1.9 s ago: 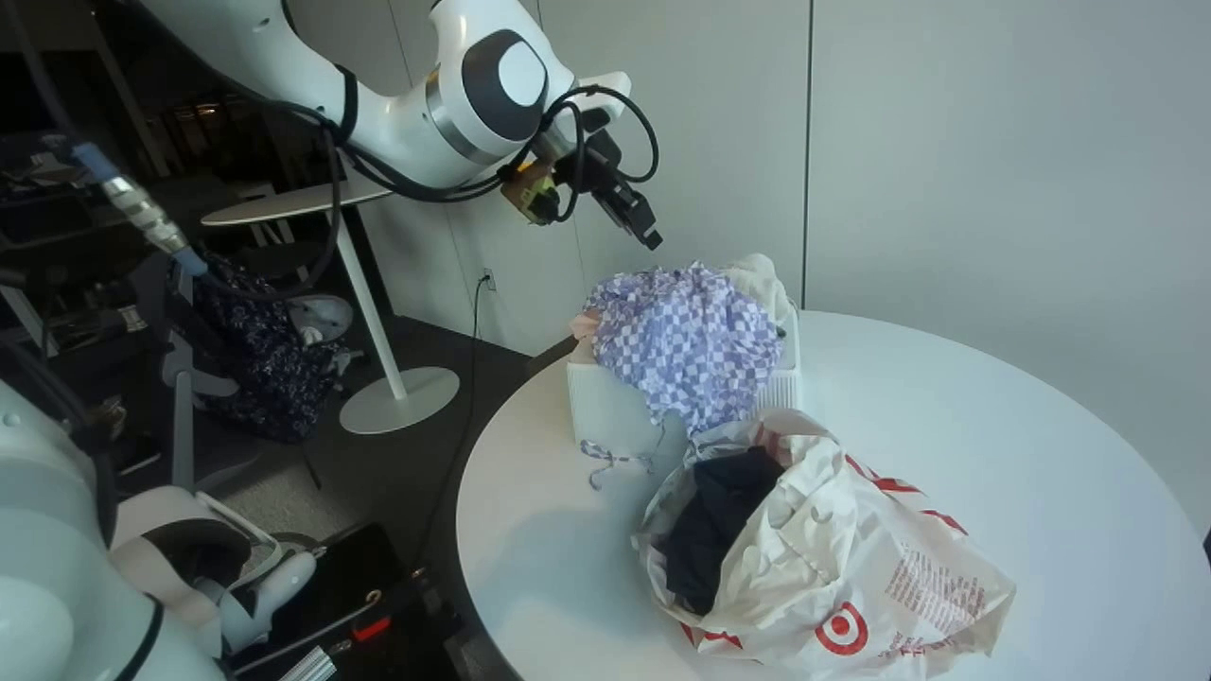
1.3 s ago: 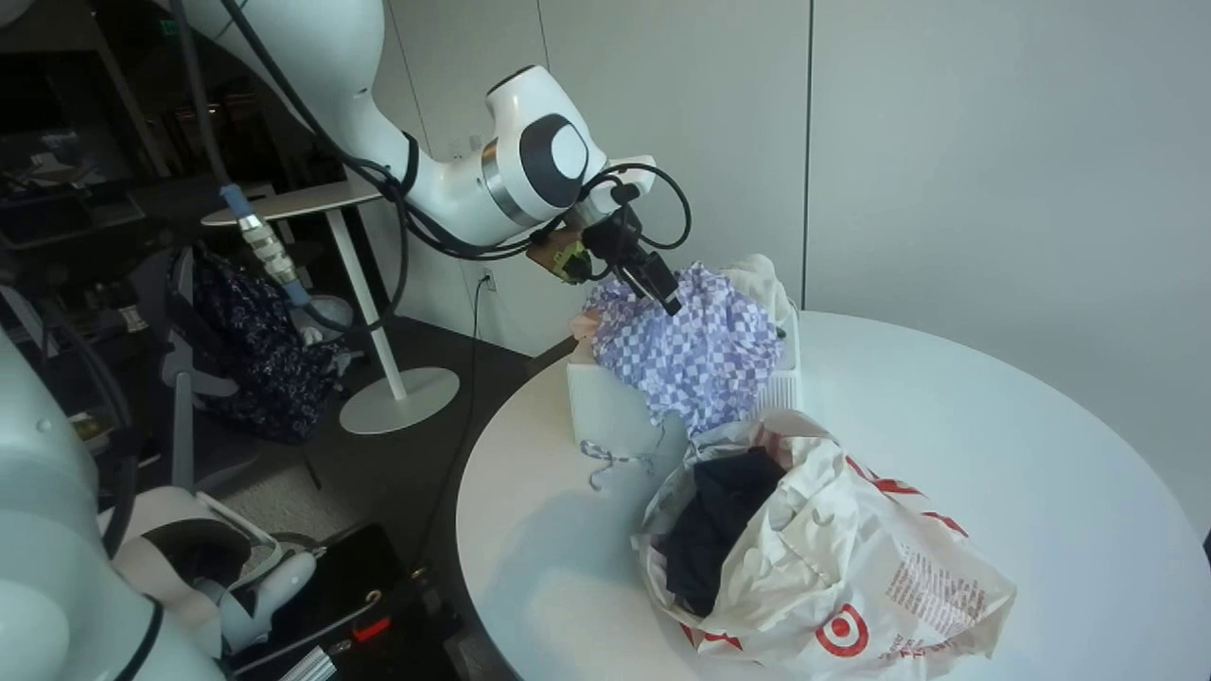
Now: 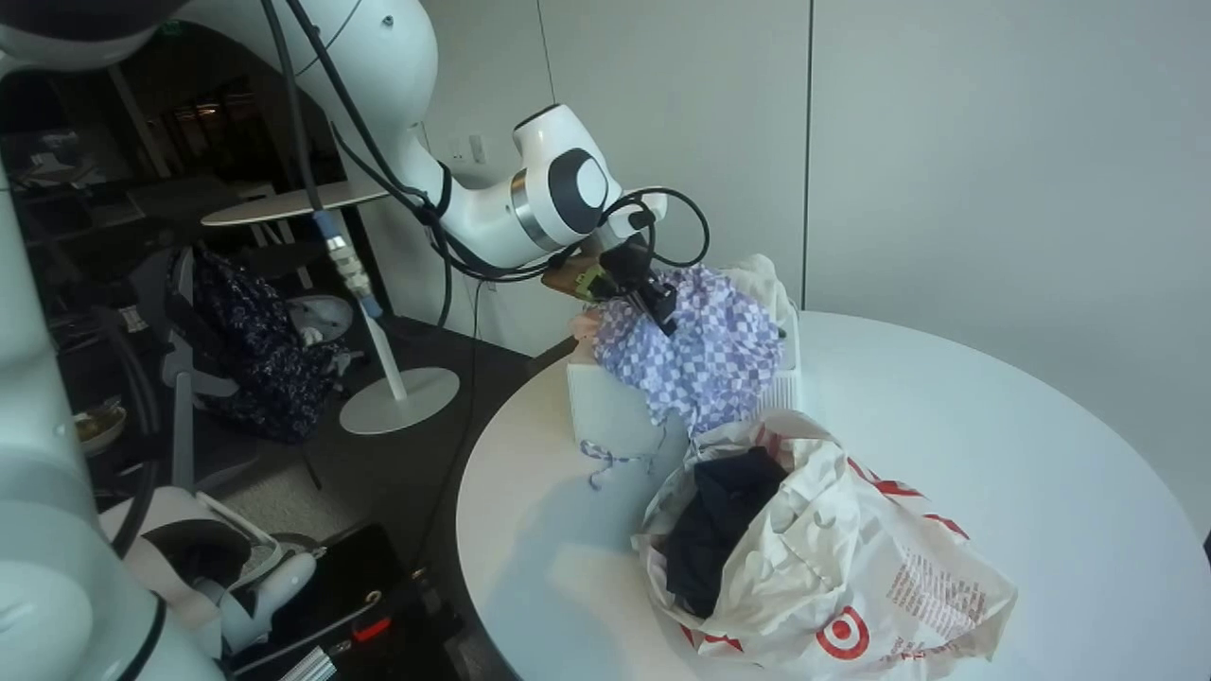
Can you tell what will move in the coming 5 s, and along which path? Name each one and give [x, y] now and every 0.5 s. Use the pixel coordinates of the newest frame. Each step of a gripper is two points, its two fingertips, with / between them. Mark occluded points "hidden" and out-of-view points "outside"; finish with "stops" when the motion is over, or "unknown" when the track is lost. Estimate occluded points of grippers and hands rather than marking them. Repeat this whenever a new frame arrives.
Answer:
purple checkered garment: [689, 346] [682, 333] [660, 282] [662, 200] [660, 157] [677, 192] [736, 286] [739, 370] [745, 444] [732, 467] [749, 499]
white and red plastic bag: [819, 552] [820, 554] [806, 549] [787, 543] [787, 543] [787, 543] [787, 544] [787, 550] [789, 566] stops
dark navy garment: [717, 524] [718, 525] [708, 505] [698, 490] [698, 490] [698, 490] [698, 491] [696, 499] [696, 525] [697, 530] [700, 536]
gripper: [673, 334]/[670, 333] [659, 302]/[656, 301] [652, 207]/[649, 206] [644, 98]/[641, 97] outside [658, 21]/[657, 21] [713, 135]/[711, 133] [730, 261]/[729, 259] [725, 372]/[724, 369] [688, 419]/[687, 416] [717, 500]/[716, 496]

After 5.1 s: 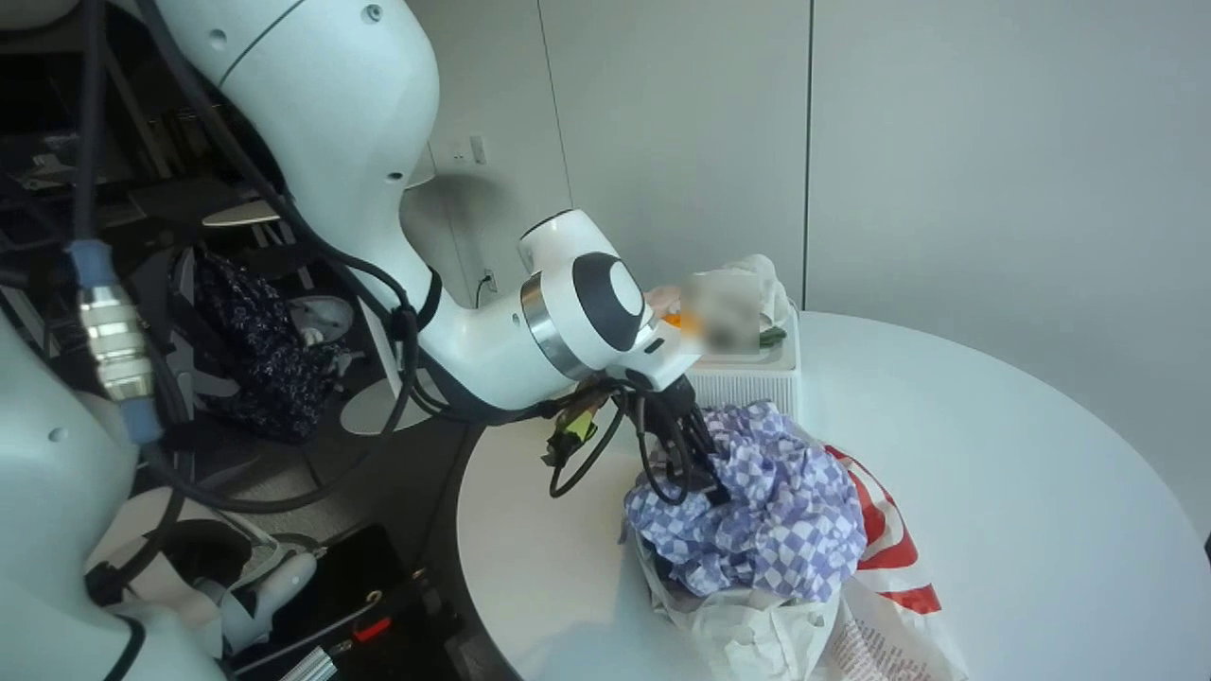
gripper: [725, 501]/[725, 497] [742, 511]/[742, 508] [751, 541]/[751, 537] [730, 507]/[732, 479] [697, 422]/[702, 385] [676, 430]/[691, 392] [697, 452]/[711, 415] [723, 458]/[730, 436] [735, 447]/[736, 443] [726, 488]/[729, 483] [740, 537]/[741, 534]

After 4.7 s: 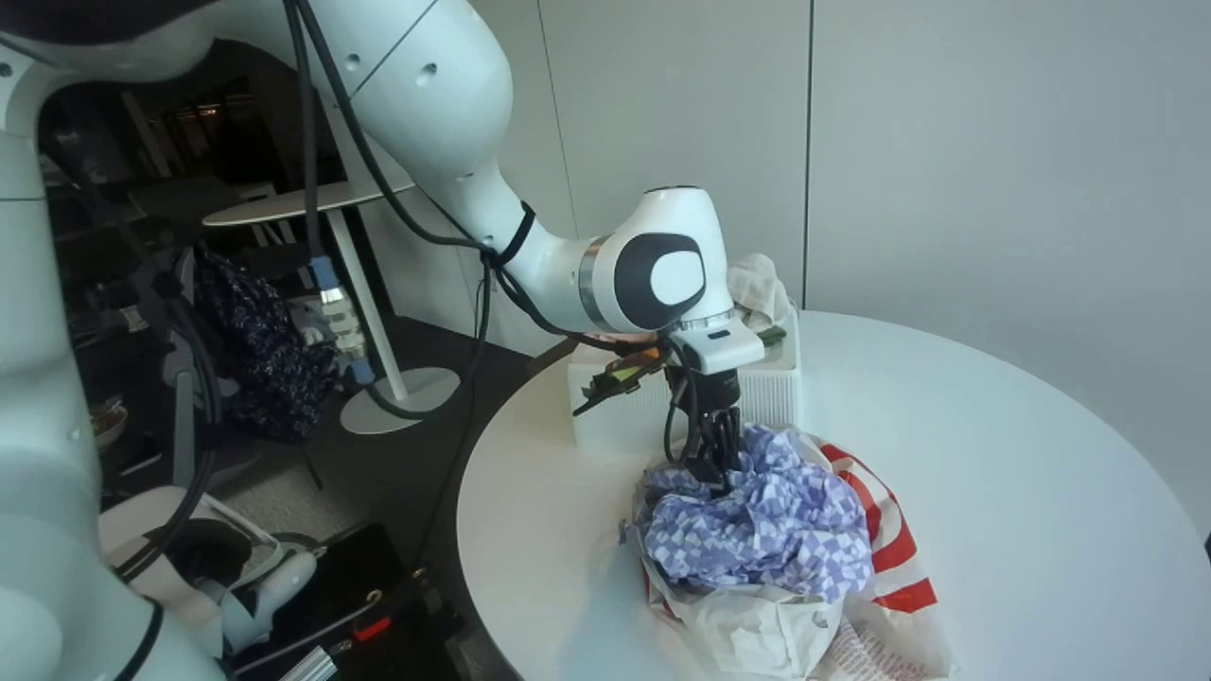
gripper: [728, 508]/[731, 503] [744, 550]/[745, 548] [749, 552]/[751, 547] [748, 490]/[757, 463] [728, 338]/[729, 306] [674, 268]/[662, 248] [658, 257]/[642, 237] [651, 289]/[637, 268] [637, 323]/[626, 303] [636, 334]/[627, 322] [632, 320]/[629, 316]

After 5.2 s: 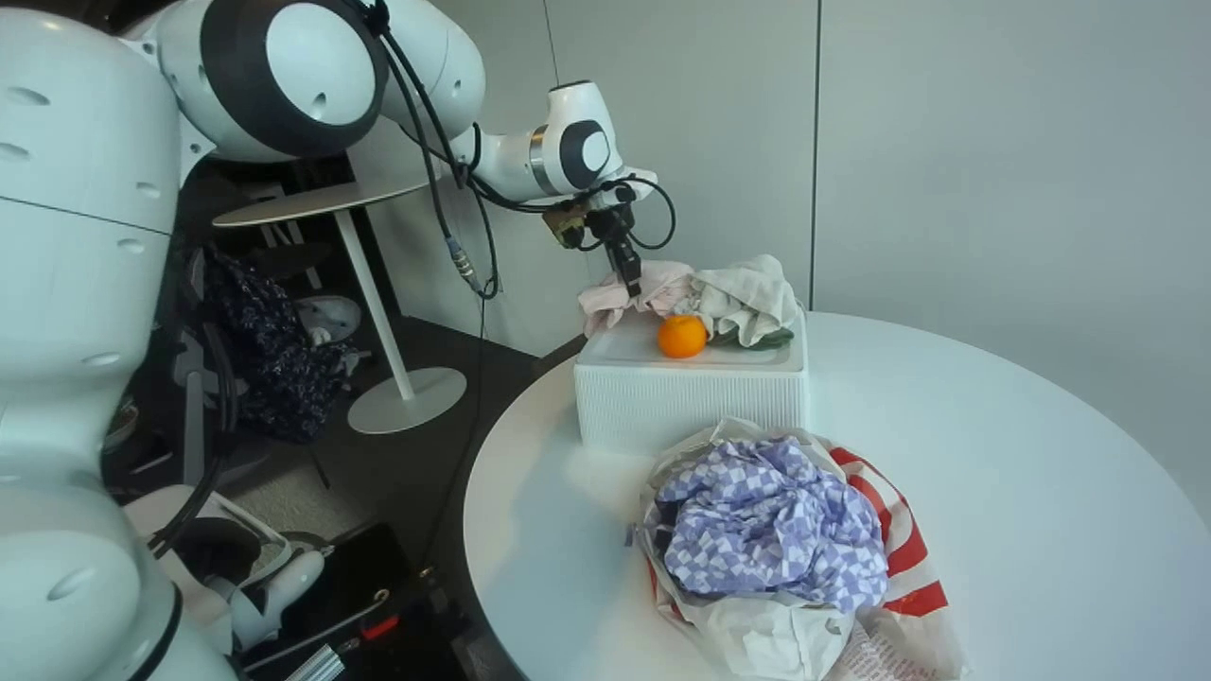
purple checkered garment: [766, 524] [766, 524] [766, 524] [767, 524] [771, 526] [774, 527] [780, 530] [788, 535] [793, 538] stops
pale pink cloth: [638, 293] [641, 233] [642, 236] [662, 292] [697, 373] [733, 454] [763, 502] [777, 511] stops
gripper: [631, 297]/[628, 293] [621, 227]/[617, 221] [613, 218]/[610, 210] [614, 282]/[613, 271] [630, 369]/[632, 355] [668, 439]/[672, 425] [724, 480]/[727, 467] [741, 523]/[744, 511] [750, 531]/[753, 517] [759, 532]/[761, 496] [760, 444]/[754, 406]

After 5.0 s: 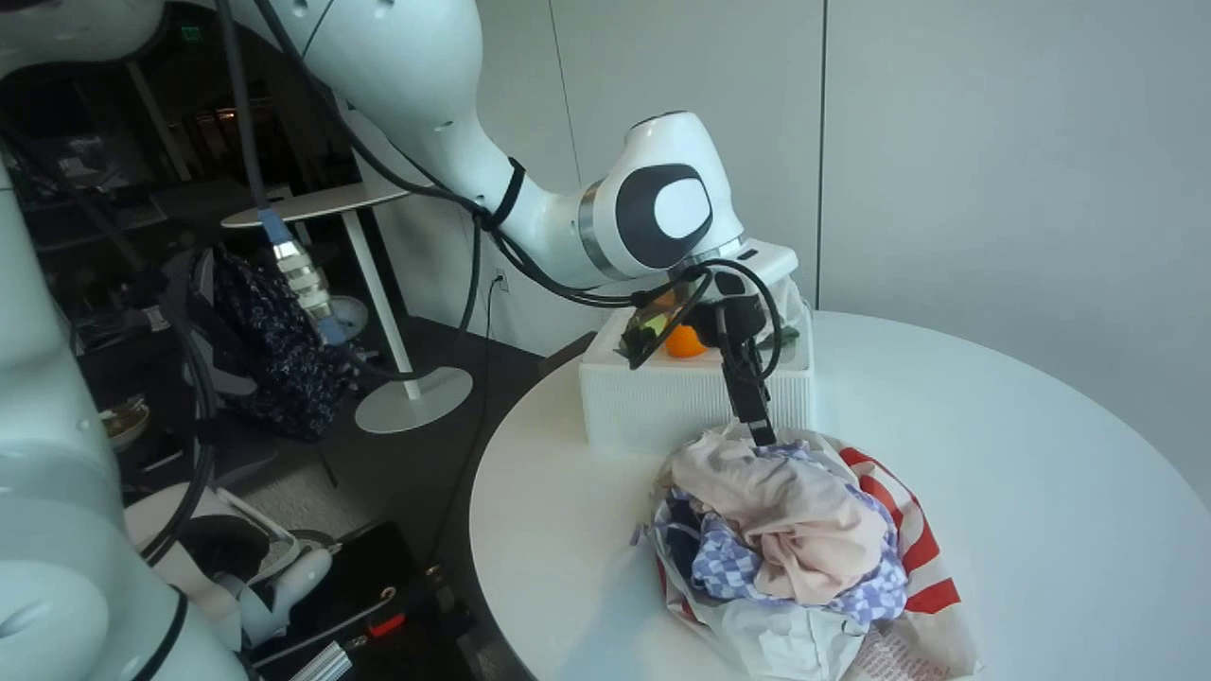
gripper: [760, 444]/[754, 406] [731, 410]/[712, 380] [730, 429]/[696, 409] [730, 431]/[690, 415] [741, 445]/[708, 431] [728, 444]/[720, 440] [699, 438]/[697, 436] [696, 406]/[695, 404] [685, 335]/[683, 333] [663, 320]/[658, 313] [608, 424]/[608, 390]

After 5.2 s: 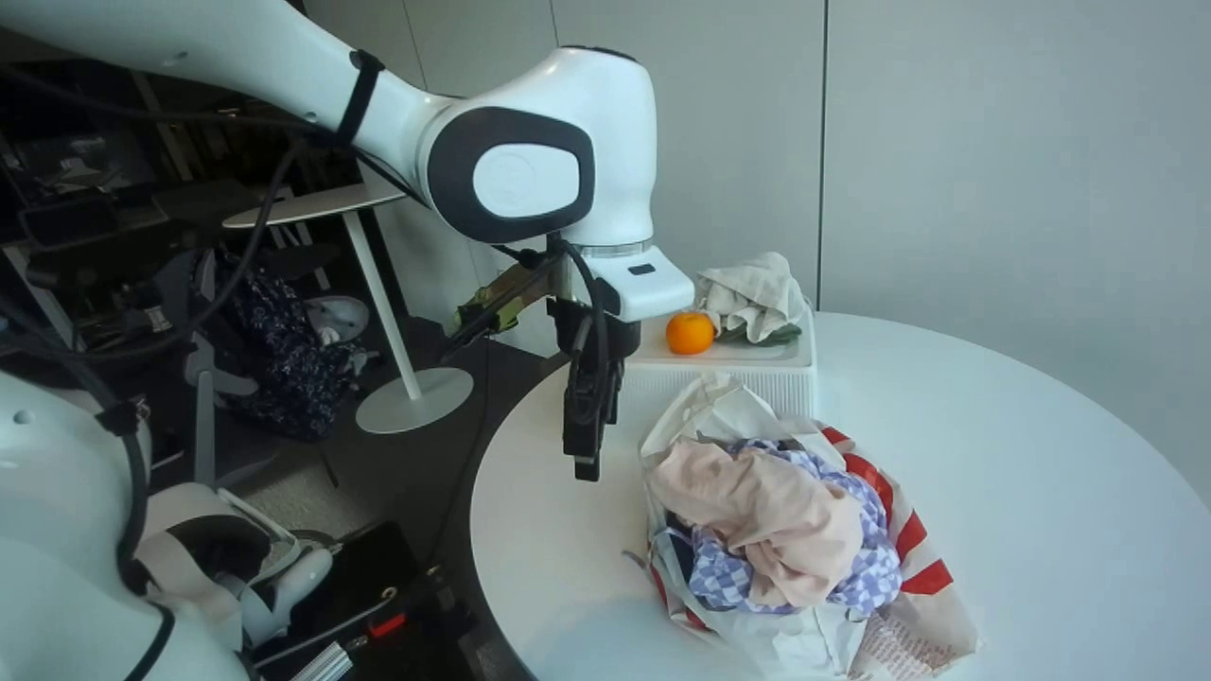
purple checkered garment: [795, 532] [795, 532] [795, 532] [795, 532] [795, 532] [791, 528] [791, 533] [787, 540] [780, 550] [785, 570] [790, 590]
pale pink cloth: [766, 516] [766, 516] [766, 516] [766, 516] [766, 516] [757, 506] [759, 513] [755, 517] [749, 528] [750, 547] [751, 566]
white and red plastic bag: [804, 545] [804, 545] [804, 545] [804, 545] [804, 545] [801, 541] [800, 545] [796, 553] [789, 569] [791, 577] [793, 584]
gripper: [584, 476]/[599, 426] [591, 590]/[636, 522] [636, 663]/[691, 598] outside/[749, 655] outside/[798, 623] [739, 641]/[783, 580] [738, 679]/[782, 619] [753, 679]/[777, 641] [749, 667]/[750, 664] [721, 648]/[724, 645] [733, 557]/[736, 555]

